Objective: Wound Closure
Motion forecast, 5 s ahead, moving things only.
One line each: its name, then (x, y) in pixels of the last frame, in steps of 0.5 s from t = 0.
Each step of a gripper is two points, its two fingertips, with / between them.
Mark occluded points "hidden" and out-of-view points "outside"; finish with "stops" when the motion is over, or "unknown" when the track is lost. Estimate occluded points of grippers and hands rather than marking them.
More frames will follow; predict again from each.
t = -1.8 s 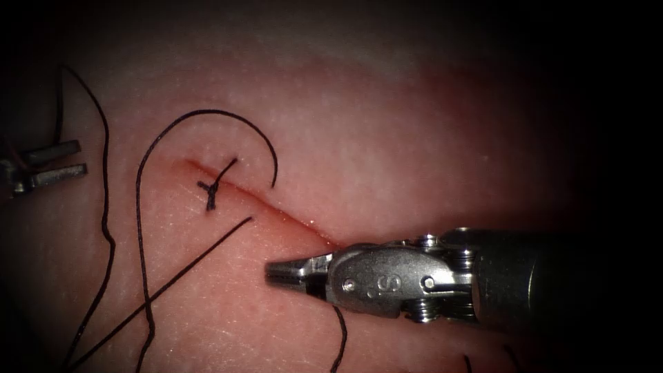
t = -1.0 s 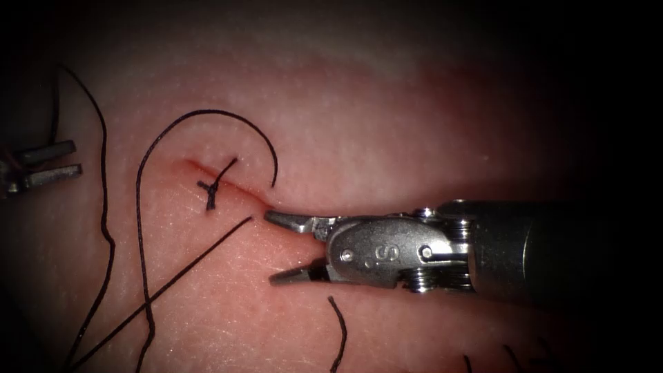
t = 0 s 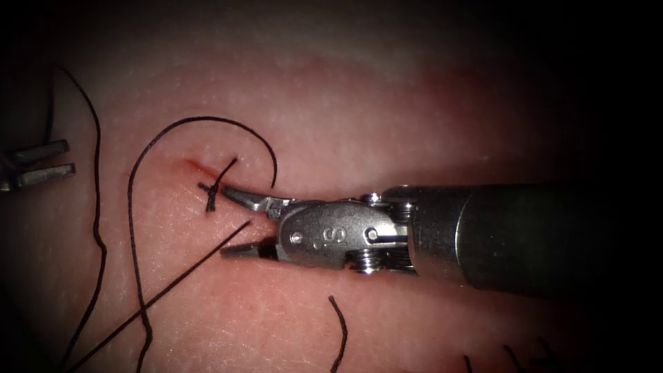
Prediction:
black suture thread: (136, 240) (144, 234) (129, 192) (145, 171) (177, 188) (201, 202) (195, 204) (189, 206) stops
right gripper: (224, 191)/(222, 253) (237, 218)/(237, 228) (215, 275)/(215, 286) (169, 348)/(169, 360) outside outside outside (162, 333)/(166, 372) (181, 301)/(182, 348) (214, 249)/(208, 307) (248, 197)/(235, 266)

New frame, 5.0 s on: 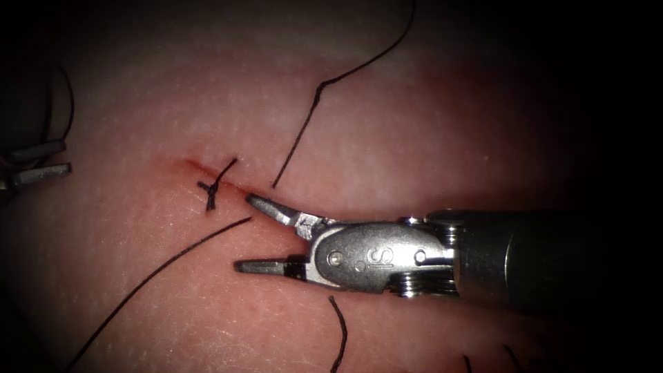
black suture thread: (186, 207) (186, 207) (186, 207) (186, 207) (181, 207) (181, 211) (178, 215) (173, 221) (168, 226) stops
right gripper: (248, 197)/(235, 266) (237, 188)/(224, 254) (226, 179)/(212, 242) (221, 209)/(218, 235) (214, 230)/(212, 240) (166, 281)/(164, 292) outside outside outside outside outside

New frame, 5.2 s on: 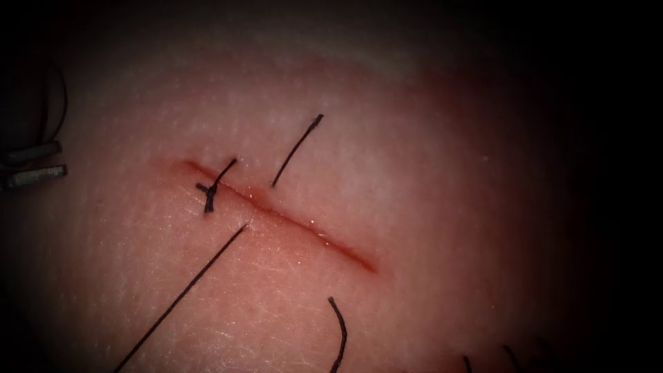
black suture thread: (166, 228) (171, 226) (171, 226) (171, 226) (171, 226) (171, 226) (171, 226) (172, 223) (173, 220) stops
curved suture needle: (38, 119) (38, 119) (38, 119) (38, 119) (38, 119) (38, 119) (38, 119) (38, 119) (43, 122) (50, 124) (57, 125)
left gripper: (60, 147)/(66, 170) (60, 147)/(66, 170) (60, 147)/(66, 170) (60, 147)/(67, 170) (61, 147)/(67, 170) (61, 147)/(67, 171) (60, 148)/(67, 171) (61, 148)/(67, 172) (69, 150)/(76, 174) (78, 151)/(83, 176) (85, 153)/(90, 178)
right gripper: outside outside outside (249, 265)/(232, 341) (308, 190)/(267, 247) (336, 141)/(297, 178) (311, 127)/(294, 143) (301, 108)/(294, 115) (302, 94)/(295, 102) (315, 87)/(280, 115) (330, 113)/(291, 151)

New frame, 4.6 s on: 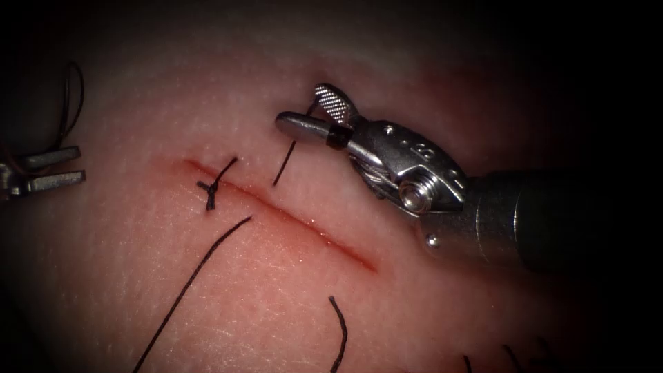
curved suture needle: (52, 124) (58, 125) (66, 125) (79, 125) (89, 115) (97, 102) (106, 89) (131, 135) (151, 172) stops
left gripper: (80, 151)/(85, 176) (87, 154)/(91, 178) (95, 155)/(98, 180) (110, 153)/(113, 178) (116, 142)/(115, 166) (120, 129)/(114, 151) (124, 116)/(113, 137) (121, 118)/(89, 164) (120, 123)/(71, 191) (128, 138)/(82, 212) (134, 168)/(112, 217)
right gripper: (318, 86)/(277, 119) (333, 119)/(294, 159) (343, 151)/(307, 198) (333, 178)/(297, 229) (332, 185)/(296, 238) (333, 187)/(297, 242) (334, 190)/(298, 246) (333, 194)/(298, 250) (333, 196)/(298, 253) (337, 193)/(302, 248) (346, 184)/(312, 237)

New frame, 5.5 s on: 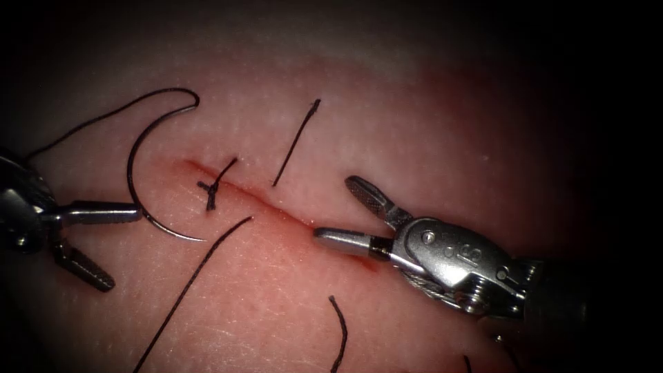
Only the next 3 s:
left gripper: (140, 212)/(110, 286) (141, 244)/(106, 326) (142, 276)/(102, 367) (155, 295)/(107, 372) (174, 331)/(138, 372) (181, 362)/(170, 370) (179, 346)/(174, 358)
right gripper: (348, 179)/(314, 233) (348, 181)/(314, 235) (348, 182)/(315, 237) (347, 186)/(315, 241) (347, 190)/(314, 246) stops

